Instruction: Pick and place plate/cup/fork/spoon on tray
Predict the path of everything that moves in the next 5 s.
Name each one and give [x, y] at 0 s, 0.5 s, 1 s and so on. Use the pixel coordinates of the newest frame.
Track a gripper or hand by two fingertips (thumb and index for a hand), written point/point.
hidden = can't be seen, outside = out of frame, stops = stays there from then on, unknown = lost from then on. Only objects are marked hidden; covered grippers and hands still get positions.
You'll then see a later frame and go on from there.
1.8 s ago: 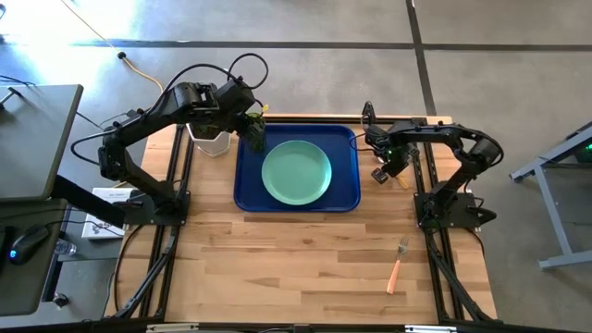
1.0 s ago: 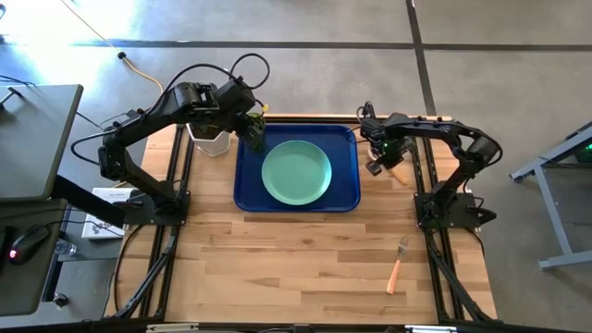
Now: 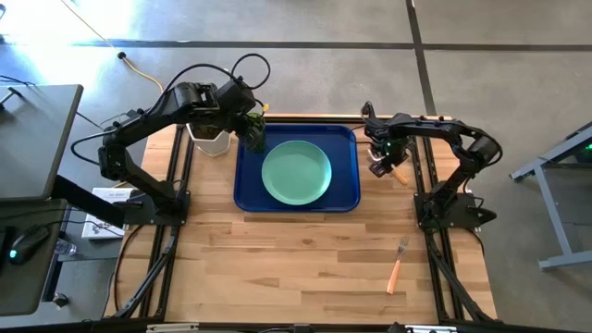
spoon with orange handle: [388, 167] [388, 167] [385, 166] [381, 165] [372, 162] [353, 161] [342, 166] [338, 171] stops
robot's right gripper: [388, 173]/[395, 168] [387, 176]/[393, 172] [388, 175]/[390, 175] [385, 173]/[386, 173] [376, 171]/[376, 171] [354, 164]/[355, 164] [341, 172]/[342, 172] [336, 180]/[337, 180] stops

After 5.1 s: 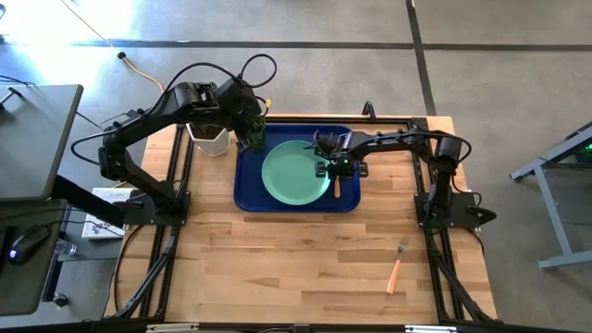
robot's right gripper: [334, 180]/[339, 180] [337, 177]/[342, 177] [337, 179]/[342, 178] [347, 192]/[352, 190] [376, 210]/[381, 208] [399, 222]/[404, 222] [405, 234]/[416, 235] [397, 241]/[409, 241] [397, 254]/[409, 253] [394, 264]/[406, 264] [392, 269]/[404, 269]

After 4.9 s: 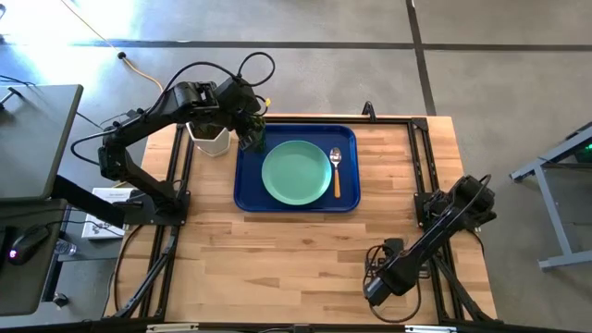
fork with orange handle: [397, 265] [397, 265] [396, 265] [393, 264] [388, 261] [381, 259] [370, 242] [357, 214] [351, 189] [347, 170] [346, 166]
robot's left gripper: [251, 119]/[255, 126] [251, 119]/[255, 126] [251, 119]/[255, 126] [251, 119]/[255, 126] [251, 119]/[255, 126] [255, 116]/[259, 123] [262, 110]/[265, 117] [262, 110]/[265, 117] [264, 113]/[266, 120] [264, 113]/[266, 120] [261, 108]/[264, 115]
robot's right gripper: [391, 267]/[403, 267] [389, 275]/[400, 276] [390, 276]/[397, 276] [390, 275]/[394, 275] [388, 273]/[390, 273] [381, 271]/[383, 271] [366, 251]/[368, 251] [354, 225]/[356, 225] [348, 201]/[350, 201] [347, 179]/[349, 179] [344, 177]/[345, 177]

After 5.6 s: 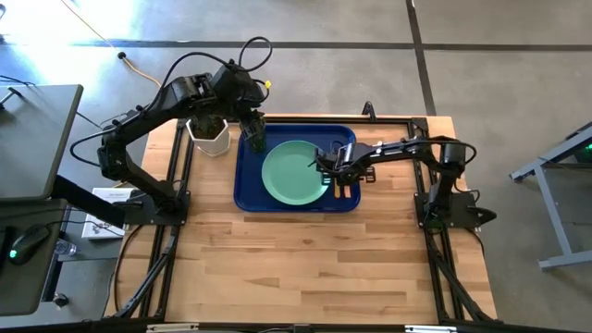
robot's left gripper: [260, 106]/[263, 113] [260, 106]/[263, 113] [260, 106]/[263, 113] [260, 106]/[263, 113] [260, 106]/[263, 113] [260, 107]/[263, 114] [246, 124]/[249, 131] [228, 142]/[231, 148] [224, 152]/[227, 158] [231, 165]/[231, 170] [234, 167]/[234, 172]
robot's right gripper: [345, 182]/[346, 182] [344, 184]/[347, 184] [346, 185]/[351, 185] [345, 186]/[350, 186] [343, 187]/[349, 187] [343, 181]/[349, 181] [330, 155]/[335, 155] [303, 131]/[306, 130] [302, 118]/[304, 117] [339, 104]/[340, 102] [383, 114]/[385, 111]

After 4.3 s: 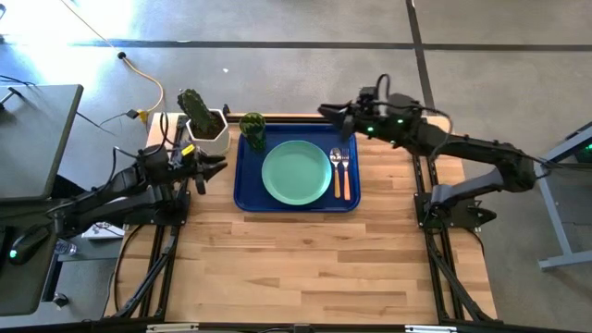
robot's left gripper: [226, 158]/[228, 163] [234, 167]/[234, 172] [236, 170]/[236, 175] stops
robot's right gripper: [320, 108]/[321, 106] [370, 108]/[371, 104] [391, 122]/[394, 118] [383, 150]/[385, 146] [384, 166]/[384, 162] [374, 173]/[374, 169] stops

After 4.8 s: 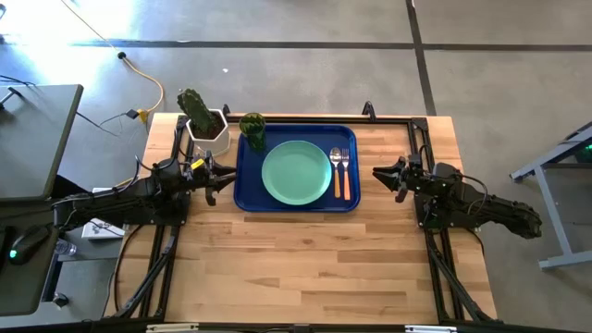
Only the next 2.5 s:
human hand: outside outside outside [2, 258]/[17, 247] [4, 255]/[21, 241] [6, 251]/[25, 235]

